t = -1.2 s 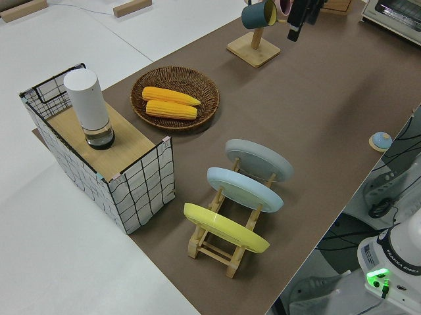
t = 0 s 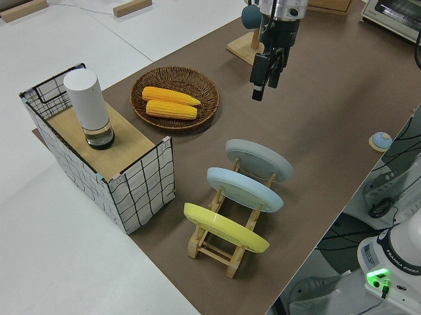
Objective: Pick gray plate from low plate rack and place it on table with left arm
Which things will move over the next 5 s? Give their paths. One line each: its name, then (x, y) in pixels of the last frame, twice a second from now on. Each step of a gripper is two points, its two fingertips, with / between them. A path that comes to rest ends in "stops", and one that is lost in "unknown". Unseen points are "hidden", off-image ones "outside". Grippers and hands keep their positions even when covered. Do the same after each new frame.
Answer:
gray plate: (259, 161) (259, 161) (260, 160) (261, 157) (270, 139) (278, 122) (290, 113) (298, 112) (296, 125) (295, 135) (295, 135)
black robot gripper: (257, 100)/(272, 87) (243, 127)/(260, 118) (237, 146)/(250, 139) (241, 150)/(245, 145) (251, 131)/(254, 127) (261, 112)/(263, 108) (273, 107)/(275, 104) (281, 108)/(285, 103) (280, 118)/(291, 106) (278, 122)/(293, 104) (270, 99)/(287, 81)

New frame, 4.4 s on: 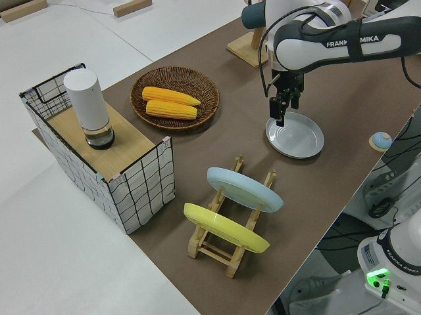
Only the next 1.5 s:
black robot gripper: (280, 126)/(295, 109) (272, 104)/(288, 85) (264, 81)/(282, 62) (267, 61)/(287, 44)

